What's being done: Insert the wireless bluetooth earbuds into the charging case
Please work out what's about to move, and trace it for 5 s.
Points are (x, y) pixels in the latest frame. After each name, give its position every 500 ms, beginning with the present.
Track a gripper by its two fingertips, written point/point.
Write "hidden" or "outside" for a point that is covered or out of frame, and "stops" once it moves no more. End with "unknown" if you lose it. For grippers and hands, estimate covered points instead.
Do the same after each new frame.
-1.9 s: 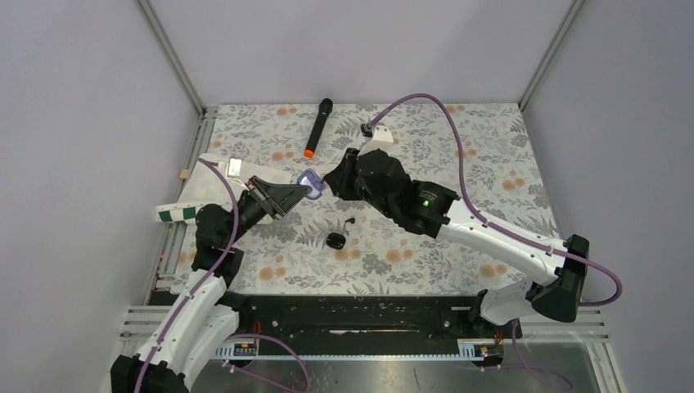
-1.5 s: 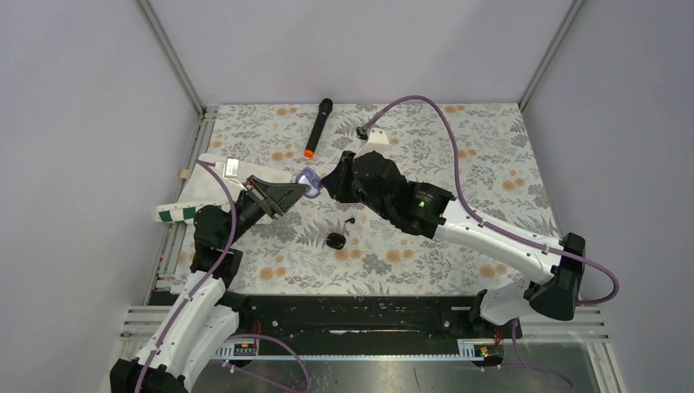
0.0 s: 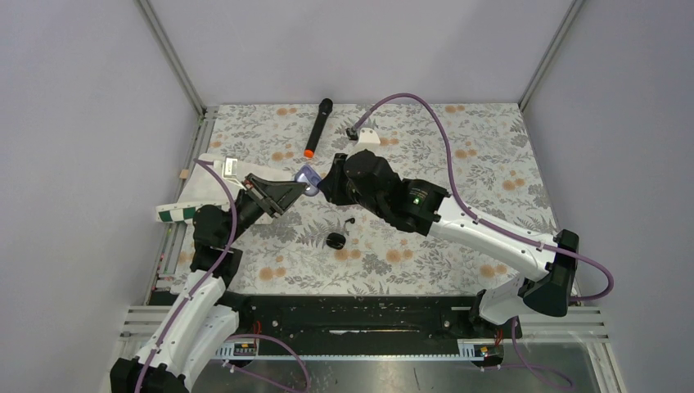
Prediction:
lavender charging case: (308, 180) (310, 181) (312, 179) (310, 169) (314, 184) (314, 186) (317, 188) (318, 188) (316, 187) (314, 186) (340, 189)
purple earbud: (318, 185) (324, 182) (336, 183) (364, 195) (364, 195) (364, 195) (364, 195) hidden hidden hidden (364, 195)
robot's left gripper: (305, 182)/(307, 182) (307, 184)/(309, 185) (308, 182)/(310, 184) (306, 169)/(309, 171) (310, 186)/(312, 187) (309, 186)/(311, 187) (313, 189)/(314, 190) (314, 188)/(315, 190) (313, 188)/(314, 189) (313, 187)/(315, 190) (294, 165)/(312, 179)
robot's right gripper: (320, 185)/(324, 185) (322, 187)/(327, 187) (340, 172)/(344, 172) (380, 197)/(384, 197) (388, 233)/(392, 233) (378, 230)/(396, 228) (347, 178)/(361, 174) (325, 183)/(330, 181) (321, 186)/(325, 185) (322, 186)/(324, 186) (347, 182)/(349, 180)

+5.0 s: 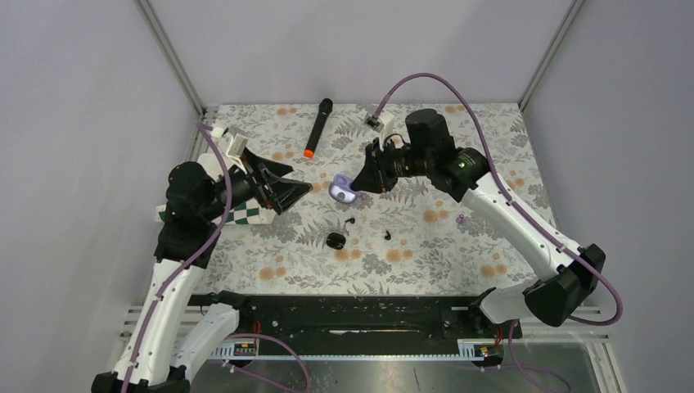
lavender charging case: (343, 189) (353, 200) (351, 200) (348, 203) (346, 206) (352, 210) (359, 220) (351, 230) stops
robot's left gripper: (293, 167)/(312, 182) (315, 189)/(330, 205) (328, 196)/(341, 215) (331, 192)/(345, 209) (329, 197)/(343, 217) (327, 205)/(340, 227) (322, 195)/(330, 224) (344, 197)/(353, 208) (348, 219)/(354, 227) stops
robot's right gripper: (352, 186)/(354, 184) (367, 201)/(368, 198) (358, 196)/(360, 193) (355, 200)/(357, 197) (355, 201)/(356, 199) (358, 206)/(360, 203) (365, 211)/(365, 207) (355, 221)/(355, 217) stops

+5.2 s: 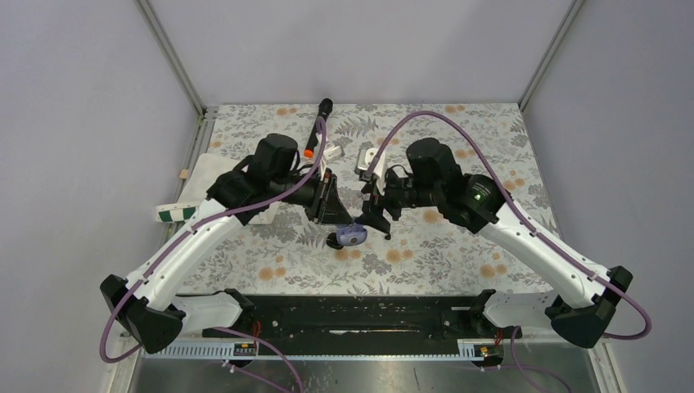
lavender charging case: (350, 232) (340, 208) (323, 173) (318, 168) (317, 168) (317, 168) (314, 169) (317, 173) (323, 178) stops
robot's left gripper: (352, 219)/(354, 221) (337, 190)/(341, 192) (312, 167)/(316, 167) (306, 163)/(311, 163) (306, 163)/(310, 163) (306, 164)/(311, 163) (307, 165)/(311, 165) (289, 154)/(320, 156) (310, 177)/(327, 178) (316, 180)/(325, 181) (318, 180)/(322, 179)
robot's right gripper: (355, 220)/(361, 191) (365, 165)/(395, 156) (342, 168)/(358, 180) (326, 164)/(339, 175) (320, 165)/(330, 172) (320, 168)/(328, 174) (320, 170)/(326, 174) (324, 170)/(329, 173) (329, 178)/(333, 179) stops

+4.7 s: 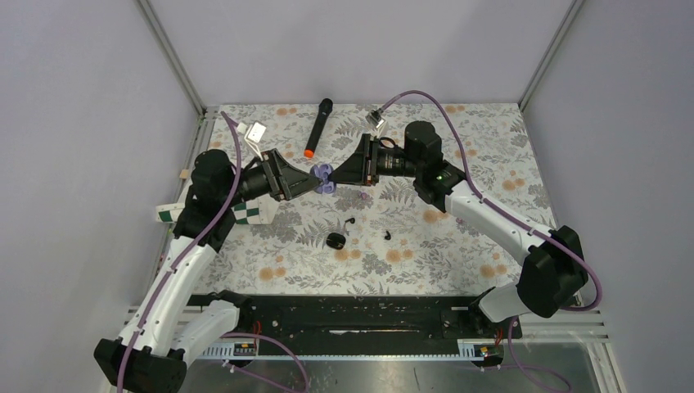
robot's right gripper: (329, 177)/(332, 178) (329, 176)/(332, 178) (327, 174)/(337, 178) (365, 180)/(384, 181) (333, 180)/(343, 180) (329, 179)/(334, 180) (329, 181)/(332, 182) (327, 182)/(331, 182) (326, 183)/(329, 184) (326, 183)/(329, 184) (337, 178)/(351, 182)

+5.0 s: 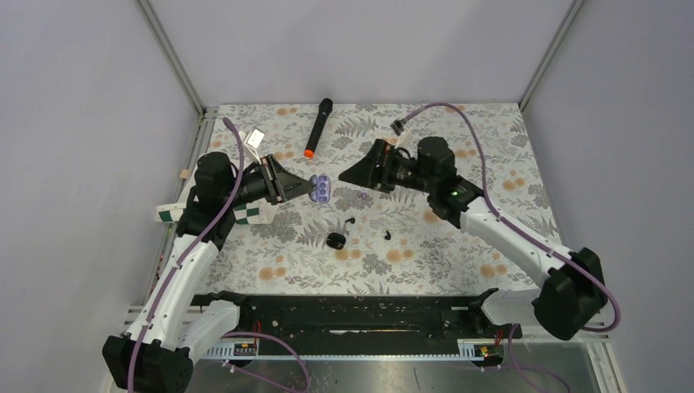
lavender charging case: (320, 189) (320, 200) (320, 208) (322, 209) (323, 210) stops
purple earbud: hidden hidden (457, 220) (449, 218) (438, 217) (413, 221) (408, 222) (413, 224) (415, 225) (413, 230) (412, 233)
robot's left gripper: (312, 185)/(315, 185) (311, 203)/(315, 202) (314, 205)/(318, 204) (314, 205)/(318, 204) (316, 207)/(320, 206) stops
robot's right gripper: (340, 176)/(355, 180) (441, 199)/(458, 206) (462, 214)/(470, 218) (457, 217)/(462, 220) (437, 216)/(441, 218) (421, 218)/(435, 222) (410, 216)/(419, 219) (410, 219)/(420, 221) (421, 215)/(429, 216) (417, 223)/(425, 224) (415, 224)/(421, 225)

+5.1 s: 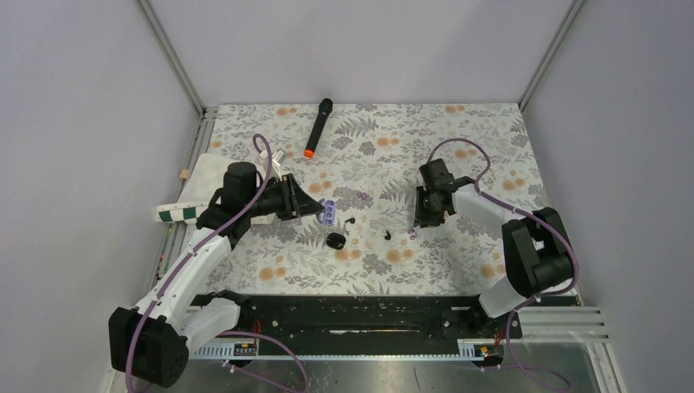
purple earbud: (412, 233) (413, 232) (411, 230) hidden hidden hidden (385, 201) (364, 211) (352, 217) (346, 218) (346, 219)
robot's left gripper: (320, 209)/(323, 208) (320, 209)/(324, 208) (320, 209)/(324, 208) (320, 209)/(324, 208) (320, 209)/(324, 208) (320, 210)/(324, 210) (326, 211)/(331, 211) (330, 213)/(335, 213) stops
robot's right gripper: (415, 225)/(421, 225) (413, 232)/(419, 233) (411, 232)/(417, 232) (413, 226)/(417, 227) (415, 221)/(417, 221) (411, 215)/(414, 215) (393, 201)/(396, 200) (367, 206)/(369, 205) (355, 217)/(358, 216) stops

